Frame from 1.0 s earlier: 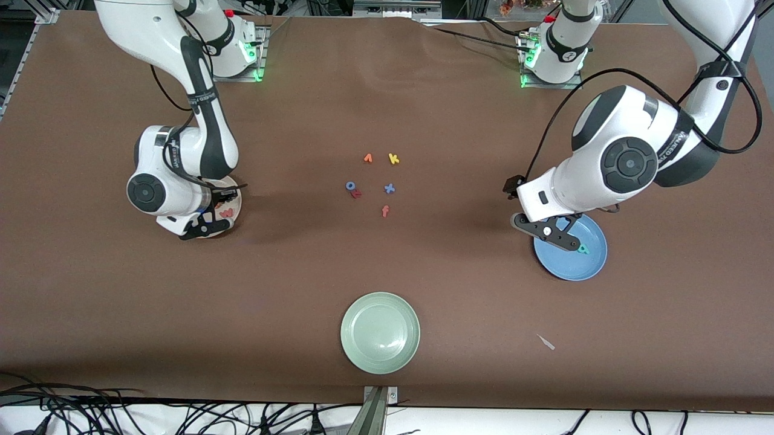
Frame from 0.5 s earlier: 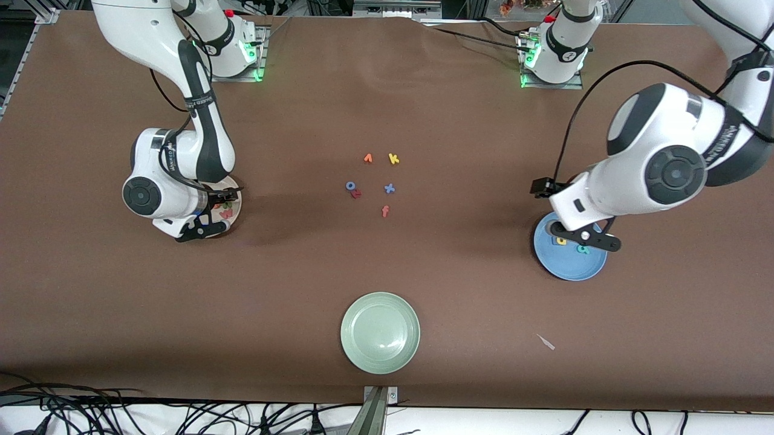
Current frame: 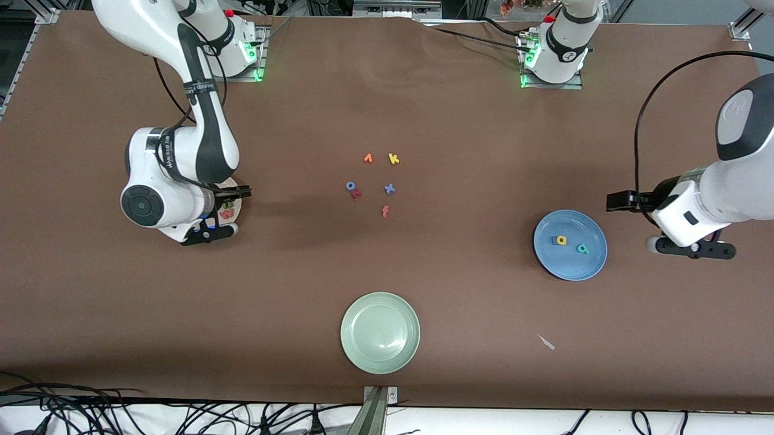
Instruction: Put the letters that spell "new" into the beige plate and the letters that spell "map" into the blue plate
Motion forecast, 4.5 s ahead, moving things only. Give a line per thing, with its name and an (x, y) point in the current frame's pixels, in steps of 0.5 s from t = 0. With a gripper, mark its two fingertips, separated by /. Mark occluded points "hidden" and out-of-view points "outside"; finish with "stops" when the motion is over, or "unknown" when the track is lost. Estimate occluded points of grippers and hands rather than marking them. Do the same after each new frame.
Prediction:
robot's left gripper: (607, 205)/(649, 210) (621, 202)/(667, 206) (642, 196)/(690, 198) (643, 195)/(691, 197) (642, 193)/(690, 195) (636, 190)/(684, 192) (633, 178)/(680, 180) (628, 167)/(674, 169) (628, 154)/(676, 157) (627, 159)/(674, 162)
robot's right gripper: (211, 200)/(243, 193) (222, 193)/(256, 186) (211, 190)/(246, 180) (146, 171)/(189, 161) (104, 151)/(152, 143) (96, 152)/(143, 145) stops

